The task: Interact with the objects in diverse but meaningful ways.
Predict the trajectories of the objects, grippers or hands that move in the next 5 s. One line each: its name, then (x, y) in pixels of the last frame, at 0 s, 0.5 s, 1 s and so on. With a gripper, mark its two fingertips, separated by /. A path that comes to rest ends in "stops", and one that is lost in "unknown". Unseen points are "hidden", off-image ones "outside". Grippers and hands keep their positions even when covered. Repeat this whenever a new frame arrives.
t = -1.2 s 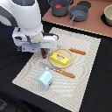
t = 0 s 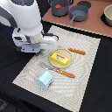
brown toy sausage: (39, 50) (47, 38) (55, 27) (64, 16) (69, 9) (74, 4) (76, 0) (76, 1) (77, 5) (77, 8) (78, 11)
gripper: (38, 51)/(41, 51) (44, 42)/(48, 42) (55, 27)/(58, 26) (62, 18)/(66, 18) (68, 11)/(71, 11) (72, 6)/(75, 5) (74, 0)/outside (74, 2)/(77, 1) (75, 6)/(78, 5) (77, 6)/(80, 5) outside

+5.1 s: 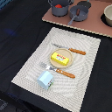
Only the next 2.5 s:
gripper: outside outside outside outside (59, 4)/(76, 5) (52, 18)/(68, 20)

